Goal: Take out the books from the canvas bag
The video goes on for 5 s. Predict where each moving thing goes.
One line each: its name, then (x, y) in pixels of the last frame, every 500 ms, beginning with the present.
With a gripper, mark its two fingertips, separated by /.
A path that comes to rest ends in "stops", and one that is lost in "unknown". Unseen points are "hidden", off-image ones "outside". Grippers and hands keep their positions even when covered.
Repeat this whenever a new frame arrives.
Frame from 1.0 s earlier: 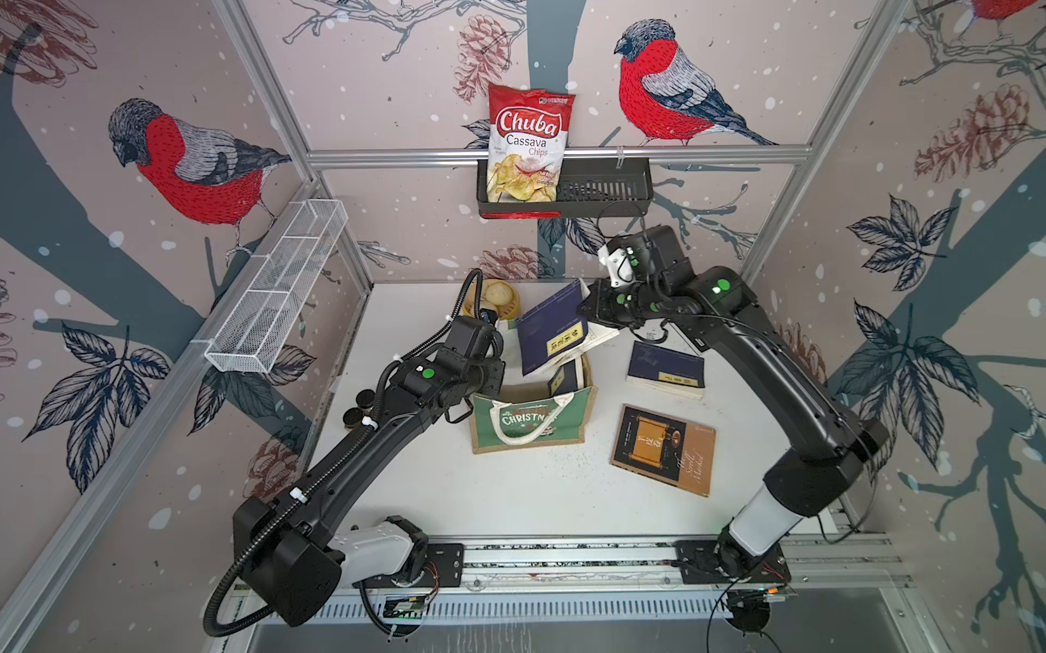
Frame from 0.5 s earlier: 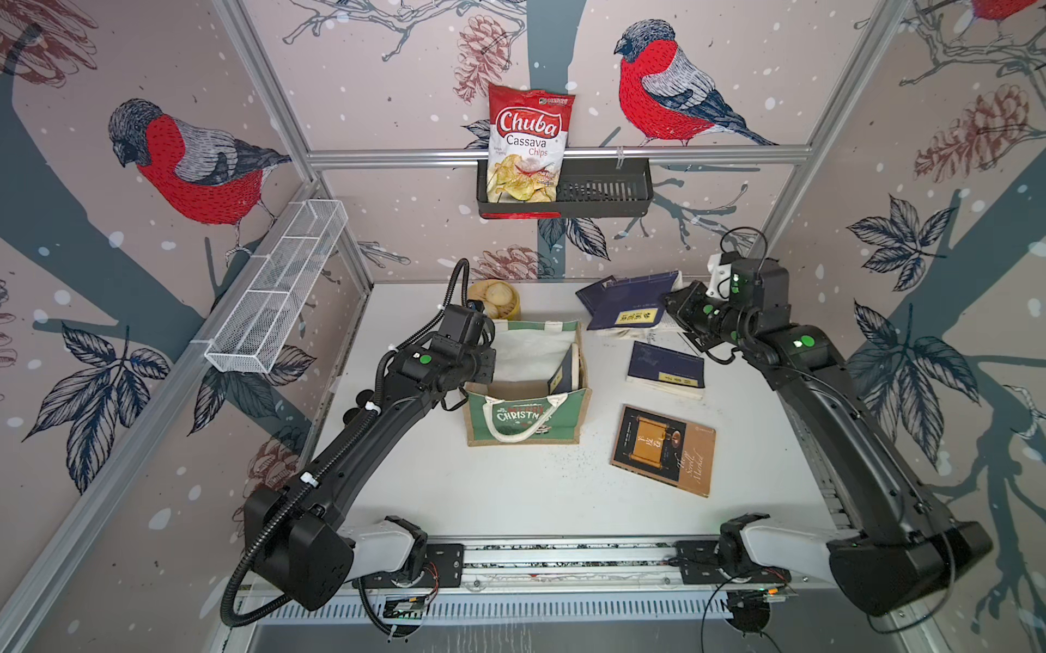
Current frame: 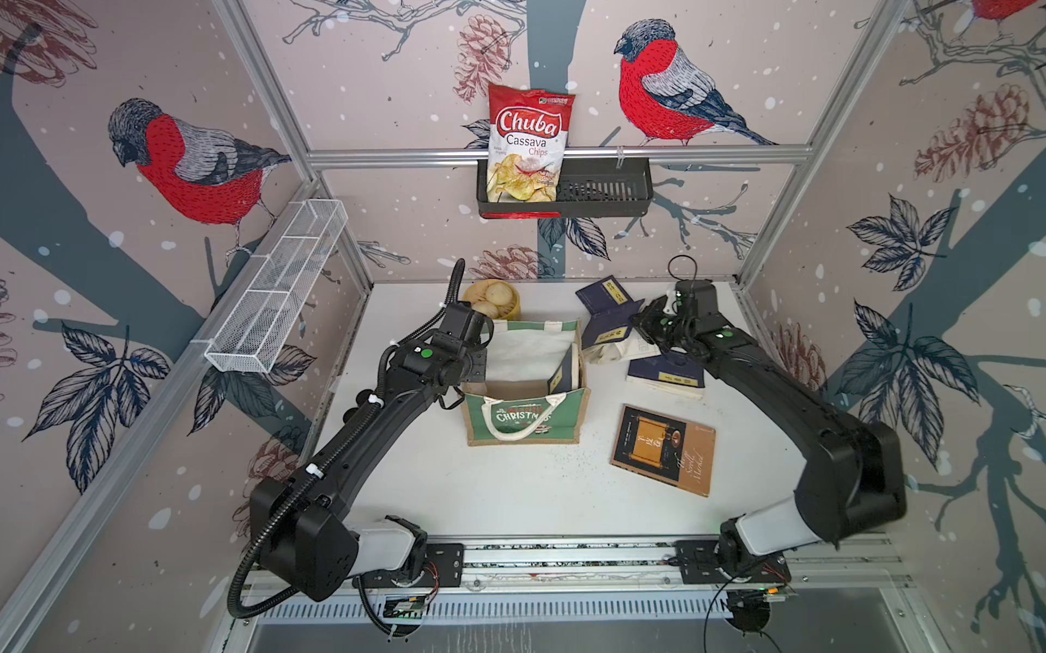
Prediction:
green Christmas canvas bag: (525, 385) (514, 384) (512, 384) (512, 384) (512, 384) (512, 384) (512, 384) (513, 384) (508, 372) (459, 358) (436, 335)
dark navy book with yellow label: (613, 328) (573, 343) (565, 346) stops
blue book with yellow label: (562, 377) (551, 376) (549, 375) (549, 375) (549, 375) (549, 375) (547, 379) (544, 372) (559, 331) (598, 299) (579, 393)
robot's left gripper: (461, 360)/(468, 361) (446, 353)/(452, 353) (447, 351)/(454, 351) (456, 350)/(471, 351) (469, 359)/(482, 360) (474, 363)/(487, 365) (474, 363)/(486, 365) (473, 362)/(486, 364) (454, 339)/(462, 339) (390, 326)/(397, 324) (369, 303)/(376, 299)
robot's right gripper: (629, 318)/(630, 319) (591, 336)/(591, 337) (598, 334)/(621, 356) (552, 293)/(583, 306) (526, 356)/(556, 361) (536, 373)/(567, 378) (532, 372)/(558, 377) (545, 361)/(548, 362) (569, 322)/(572, 323) (613, 295)/(616, 296) (592, 384)/(595, 385)

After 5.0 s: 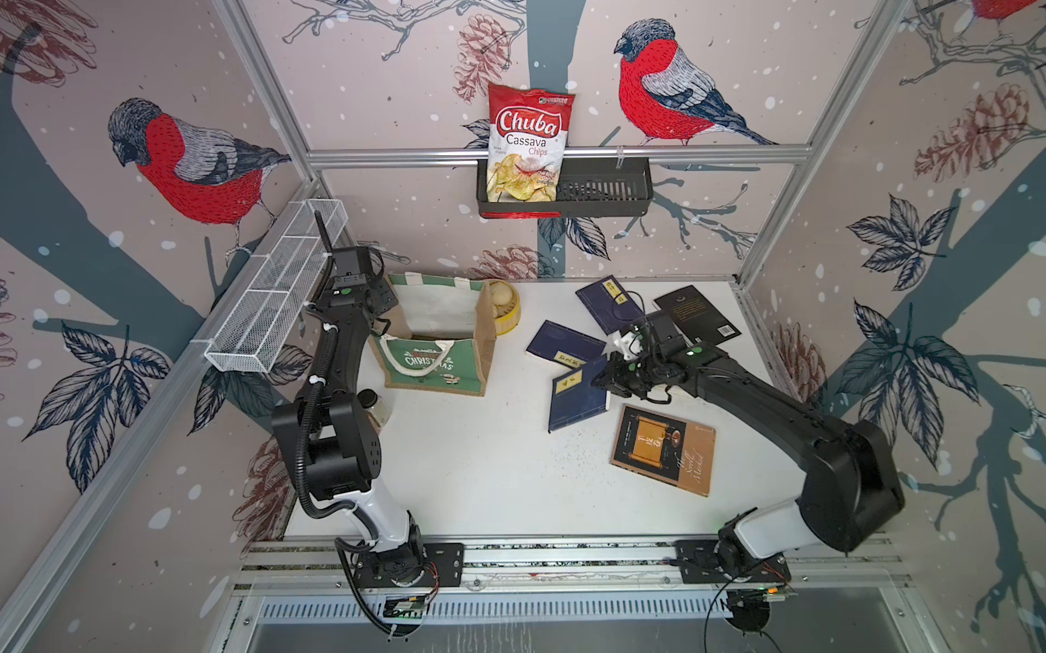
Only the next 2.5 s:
blue book with yellow label: (579, 393) (554, 426) stops
robot's left gripper: (369, 303)/(376, 299) (346, 311)/(385, 290) (371, 301)/(414, 282) (416, 407)/(455, 394) (398, 381)/(438, 372) (413, 370)/(452, 371)
robot's right gripper: (592, 384)/(595, 386) (564, 409)/(594, 419) (589, 378)/(620, 389) (672, 365)/(708, 385) (724, 389)/(765, 409) (712, 366)/(752, 382)

